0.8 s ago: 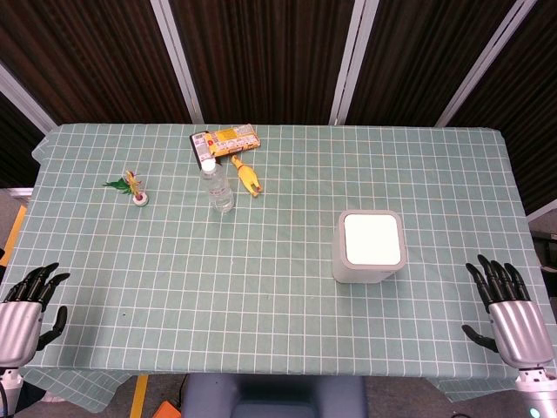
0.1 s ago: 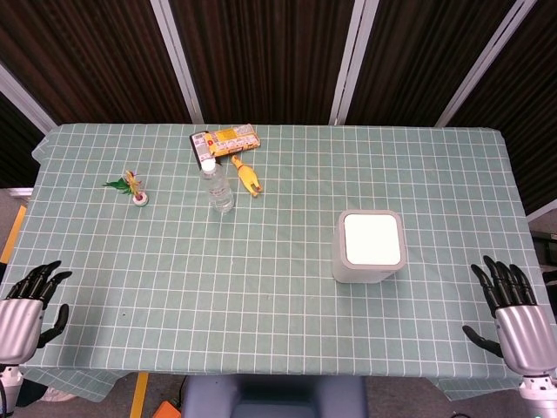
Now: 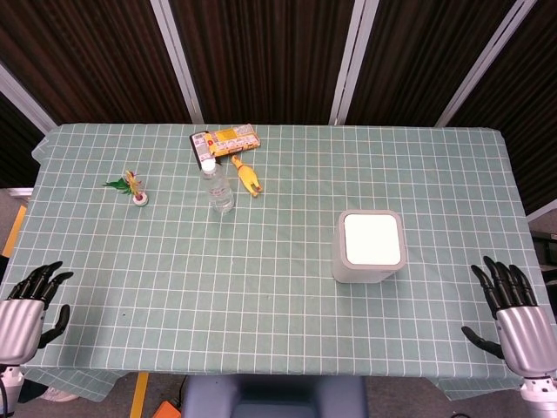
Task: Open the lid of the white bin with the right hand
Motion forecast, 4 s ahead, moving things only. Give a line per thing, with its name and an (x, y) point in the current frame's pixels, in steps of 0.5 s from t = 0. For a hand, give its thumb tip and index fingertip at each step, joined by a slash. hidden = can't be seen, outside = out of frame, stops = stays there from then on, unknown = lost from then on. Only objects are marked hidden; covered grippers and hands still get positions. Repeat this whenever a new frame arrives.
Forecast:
right robot hand: (463, 328)/(473, 266) (450, 312)/(447, 263) (421, 304)/(405, 262) (401, 294)/(386, 257) (394, 290)/(379, 250) (394, 291)/(379, 252) (411, 291)/(406, 242) (433, 296)/(437, 239) (467, 318)/(480, 255)

